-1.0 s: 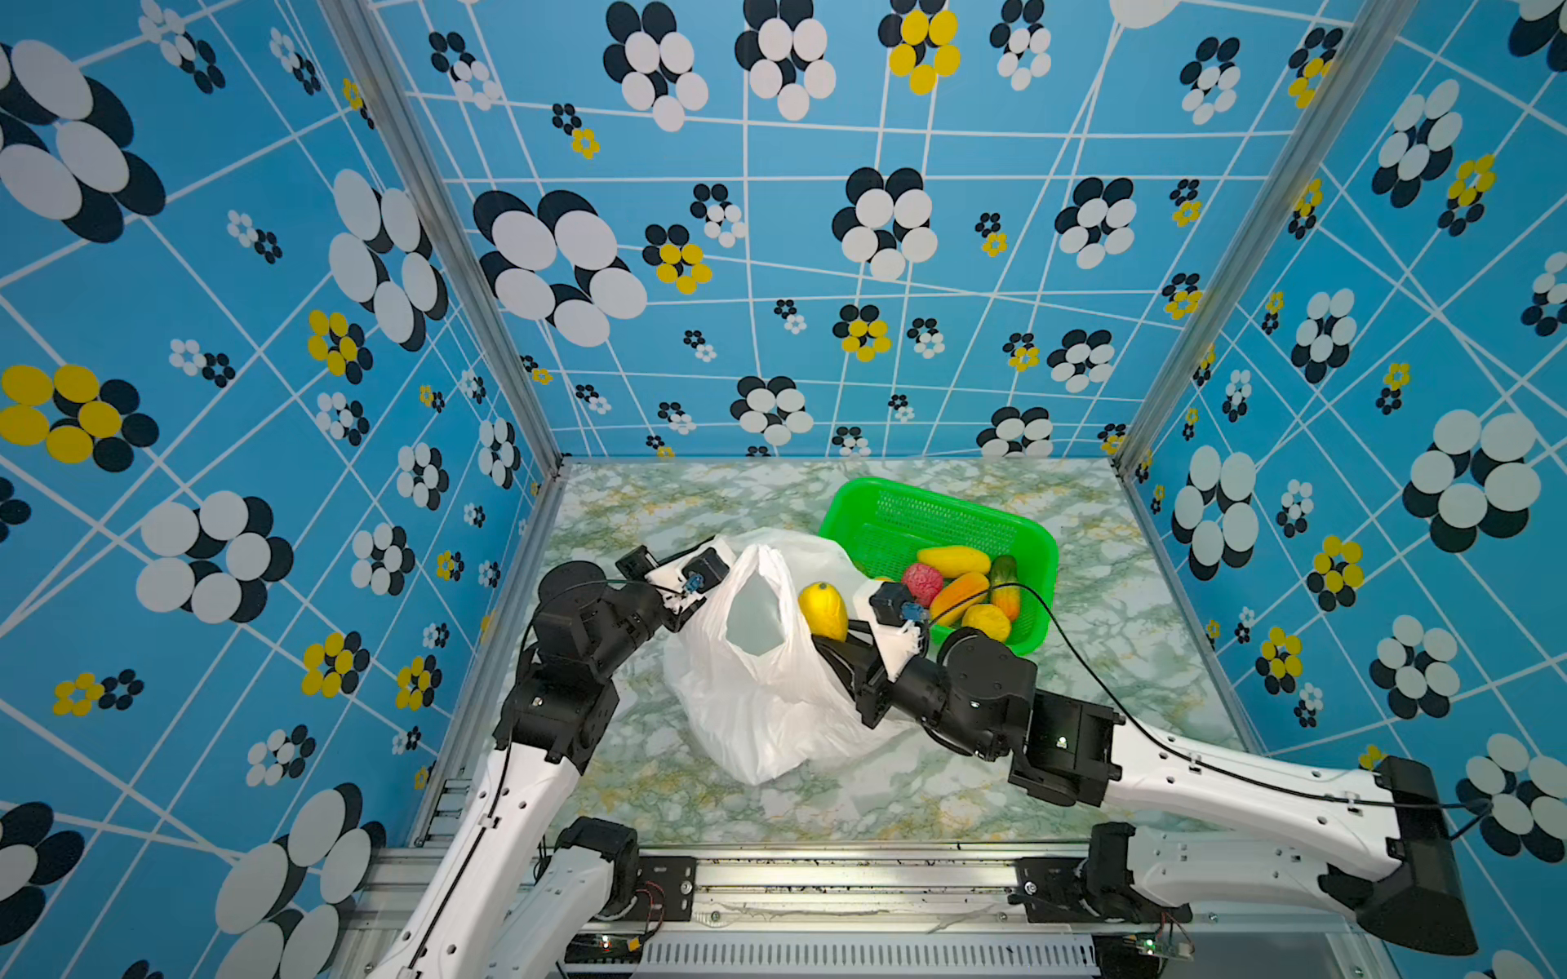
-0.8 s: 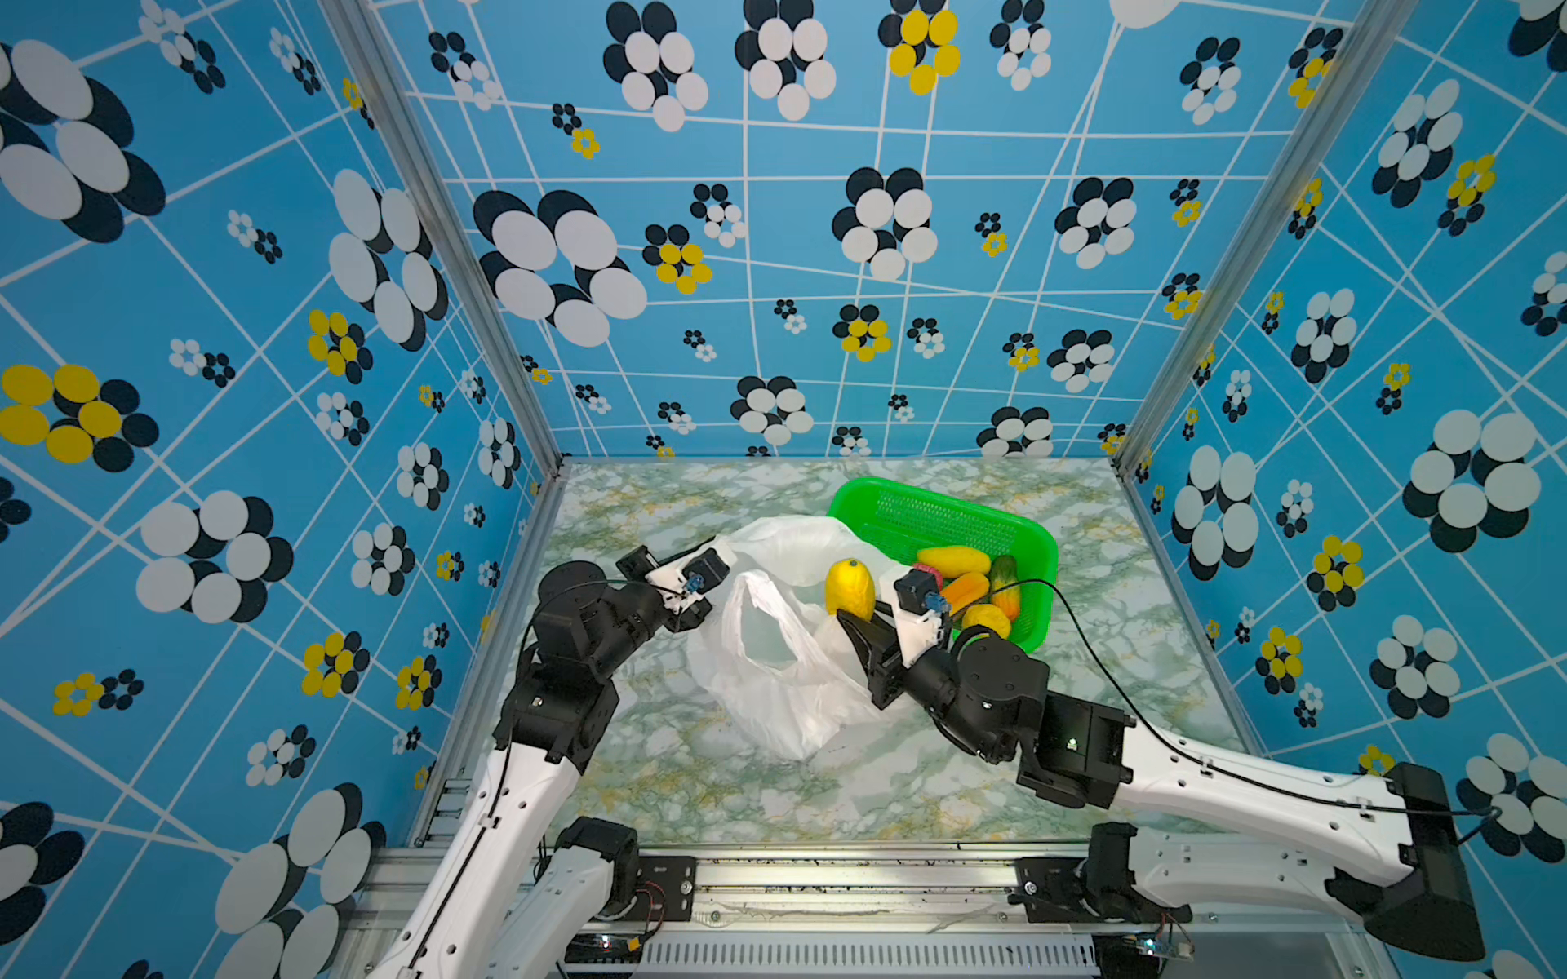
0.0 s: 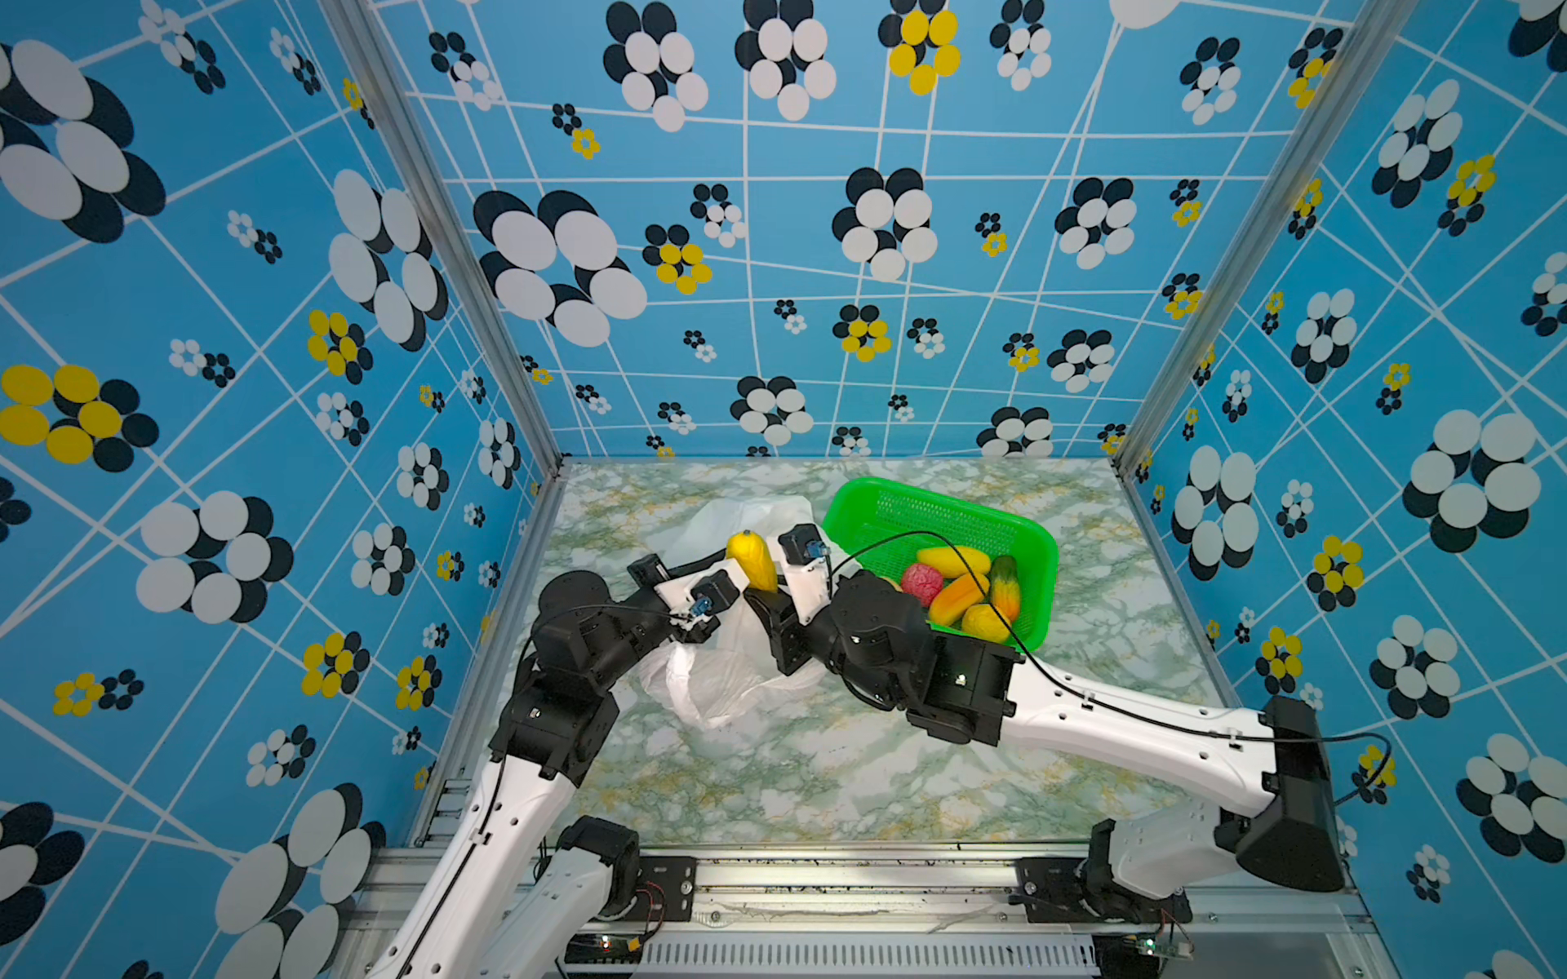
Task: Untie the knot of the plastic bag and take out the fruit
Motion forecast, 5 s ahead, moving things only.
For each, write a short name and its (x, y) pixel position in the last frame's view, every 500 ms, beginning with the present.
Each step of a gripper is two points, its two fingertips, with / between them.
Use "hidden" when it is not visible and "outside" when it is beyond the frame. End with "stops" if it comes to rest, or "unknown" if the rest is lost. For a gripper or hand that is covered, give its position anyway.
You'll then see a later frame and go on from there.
white plastic bag: (742, 617) (758, 628) (772, 654) (775, 671) (754, 673) (746, 663) (739, 653) (724, 624) (722, 605) (718, 603) (711, 598)
yellow mango: (754, 565) (780, 578) (787, 631) (784, 671) hidden hidden (837, 614) (922, 518) (898, 524) (897, 554) (901, 556)
robot's left gripper: (732, 549)/(733, 551) (732, 551)/(734, 553) (758, 581)/(759, 583) (778, 614)/(778, 616) (780, 620)/(780, 622) (764, 600)/(764, 602) (736, 566)/(737, 568) (717, 488)/(718, 489) (719, 505)/(720, 506) (713, 488)/(745, 548) (566, 449)/(649, 459)
robot's right gripper: (747, 592)/(761, 582) (769, 594)/(784, 580) (794, 668)/(807, 659) (778, 688)/(804, 673) (753, 662)/(787, 645) (775, 666)/(790, 656) (792, 648)/(808, 635) (914, 510)/(931, 513) (893, 520)/(910, 525) (890, 526)/(927, 537) (936, 494)/(984, 502)

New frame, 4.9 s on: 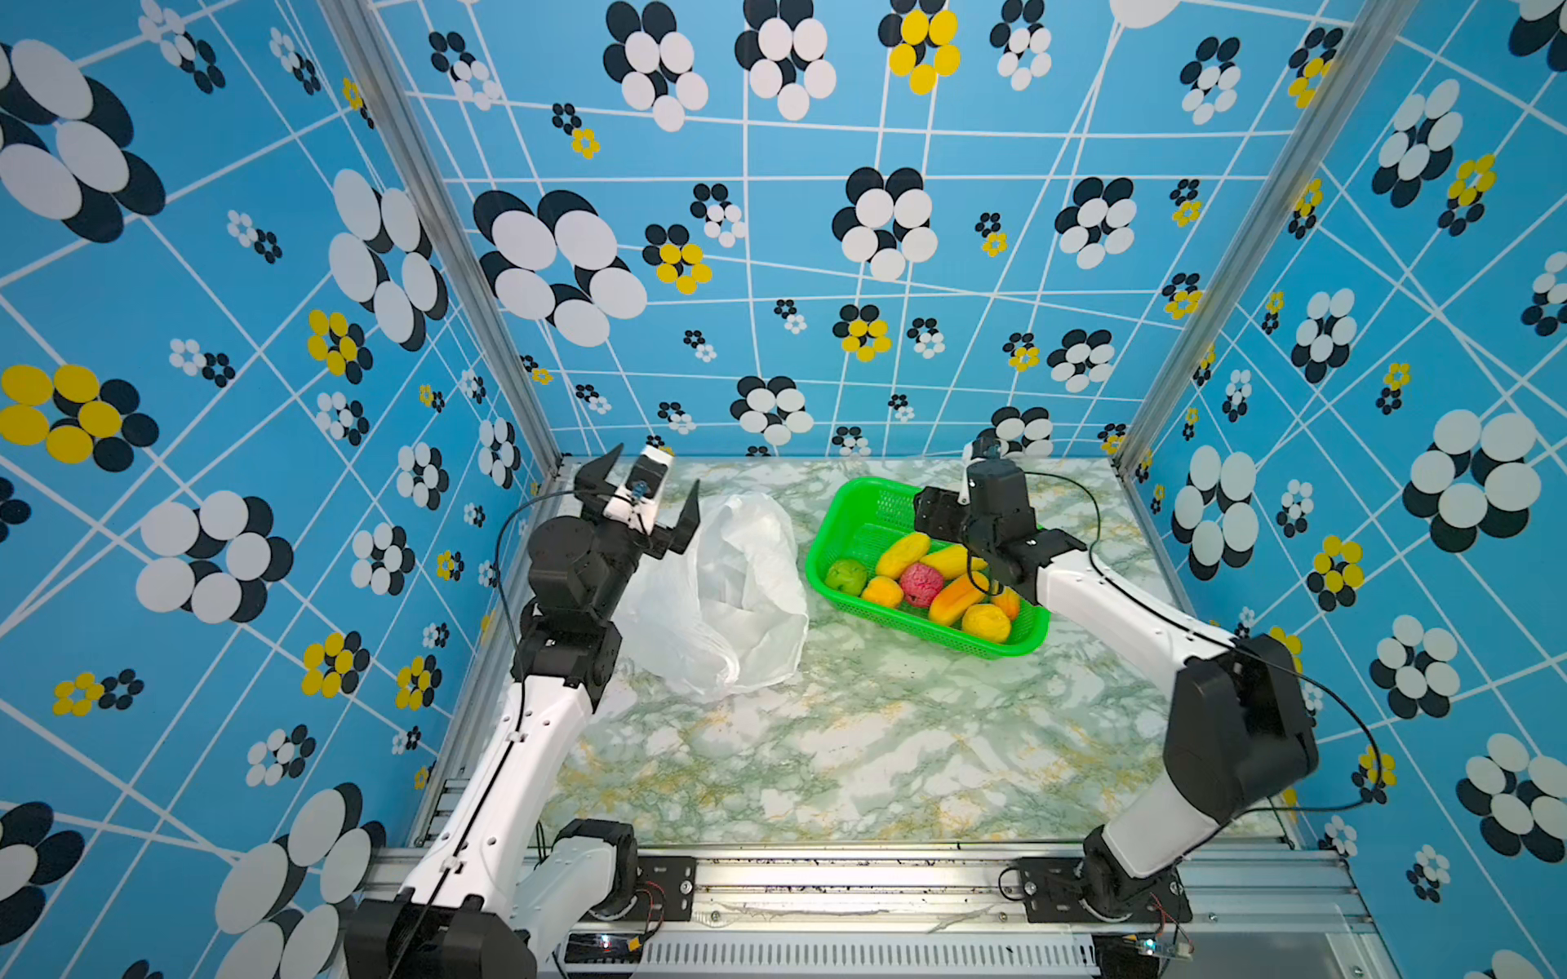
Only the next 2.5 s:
white plastic bag: (713, 600) (705, 593) (709, 583) (721, 560) (723, 547) (717, 543)
robot's left gripper: (620, 447)/(693, 480) (535, 599)/(607, 575) (566, 642)/(632, 626) (614, 595)/(674, 591) (630, 590)/(689, 591) (630, 590)/(689, 591)
robot's right gripper: (917, 498)/(961, 507) (1076, 538)/(1147, 566) (1111, 599)/(1175, 636) (1086, 597)/(1145, 629) (1076, 588)/(1136, 616) (1054, 592)/(1113, 610)

